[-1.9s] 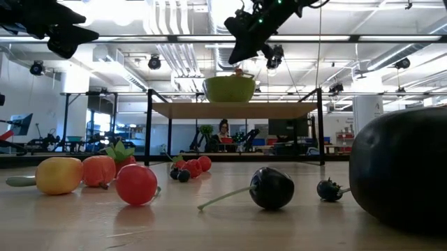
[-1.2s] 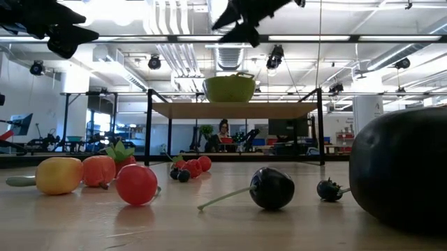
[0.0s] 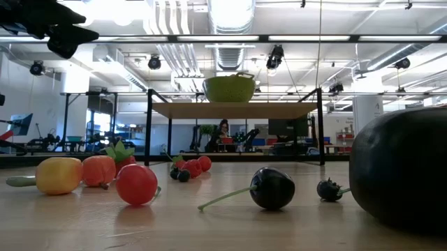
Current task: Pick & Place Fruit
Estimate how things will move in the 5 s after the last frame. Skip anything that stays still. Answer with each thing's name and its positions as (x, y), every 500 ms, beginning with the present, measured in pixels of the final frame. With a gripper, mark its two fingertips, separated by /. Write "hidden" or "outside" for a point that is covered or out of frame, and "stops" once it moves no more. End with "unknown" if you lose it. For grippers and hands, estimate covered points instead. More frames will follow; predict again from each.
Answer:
large dark eggplant: (409, 169) (409, 169) (409, 169) (409, 169) (409, 169) (409, 169) (409, 169) (414, 169) (419, 168) stops
robot's right gripper: outside outside outside outside outside (331, 1)/(293, 51) (271, 65)/(246, 93) (278, 189)/(248, 178) (287, 214)/(262, 197) (275, 207)/(259, 196) (273, 204)/(262, 197)

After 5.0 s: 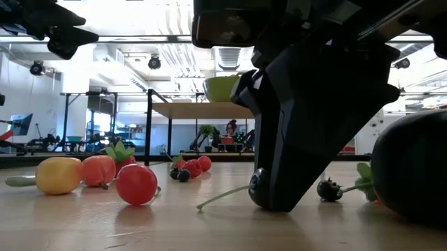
dark cherry with stem: (269, 188) (247, 117) (233, 25) (223, 26) (228, 52) (238, 62) (241, 61) (240, 76) hidden hidden hidden
robot's right gripper: (273, 204)/(262, 197) (253, 129)/(247, 132) (234, 24)/(231, 34) (220, 25)/(221, 31) (225, 54)/(227, 57) (235, 65)/(239, 67) (237, 64)/(241, 66) (237, 66)/(244, 69) (227, 32)/(235, 42) (231, 5)/(234, 19) outside/(253, 4)

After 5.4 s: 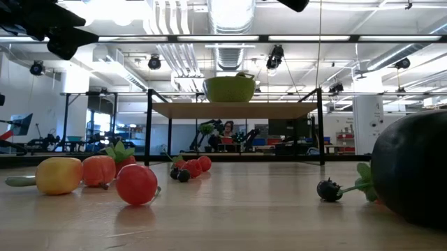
small dark berry: (329, 190) (329, 190) (329, 190) (329, 190) (329, 190) (329, 190) (329, 190) (329, 190) (300, 159) (287, 154) (231, 168)
large dark eggplant: (420, 168) (420, 168) (420, 168) (420, 168) (427, 168) (434, 168) stops
robot's right gripper: outside outside/(280, 5) (303, 23)/(282, 57) (290, 120)/(278, 129) (316, 189)/(305, 181) (337, 203)/(324, 194) (331, 201)/(323, 195) (328, 200)/(323, 196) (301, 169)/(299, 168) (288, 155)/(286, 155) (253, 78)/(253, 78)

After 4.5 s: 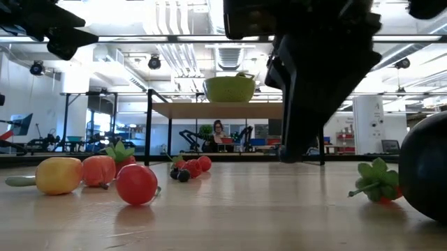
small dark berry: (287, 154) (231, 168) (247, 168) (256, 168) (258, 168) (258, 168) (258, 168) (258, 168) (257, 165) (253, 157) (249, 149)
robot's right gripper: (288, 155)/(286, 155) (253, 78)/(253, 78) (245, 68)/(245, 68) (254, 106)/(255, 108) (253, 133)/(257, 134) (260, 157)/(264, 156) (253, 164)/(257, 163) (256, 173)/(261, 171) (256, 173)/(259, 173) (257, 173)/(258, 173) (248, 164)/(249, 164)

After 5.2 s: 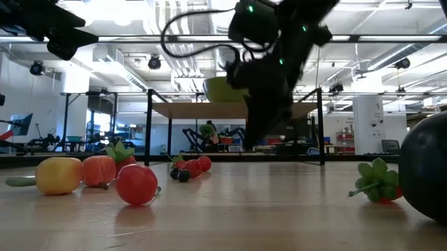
small dark berry: (247, 146) (236, 97) (224, 49) (228, 53) (234, 67) hidden hidden hidden hidden hidden hidden
robot's right gripper: (246, 149)/(247, 149) (217, 74)/(218, 75) (217, 35)/(218, 37) (235, 68)/(236, 68) (231, 68)/(236, 70) (226, 66)/(235, 71) (228, 67)/(234, 71) (218, 19)/(219, 27) (268, 38)/(268, 41) (338, 14)/(335, 22) (288, 18)/(277, 39)

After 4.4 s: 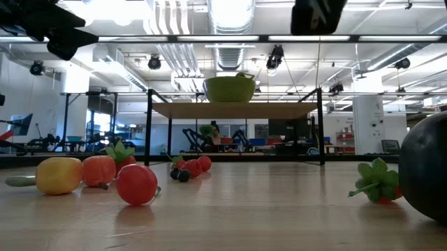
strawberry with green leaves: (382, 183) (382, 183) (382, 183) (382, 183) (383, 184) (399, 186) (380, 164) (329, 99) (288, 57) (255, 46) (227, 56)
robot's right gripper: (334, 13)/(332, 20) (302, 5)/(291, 25) (291, 42)/(273, 69) (320, 129)/(293, 139) (377, 206)/(339, 192) (368, 215)/(353, 208) (355, 205)/(354, 205) (289, 93)/(289, 93) (254, 36)/(254, 36) (235, 40)/(235, 40) (209, 44)/(209, 44)

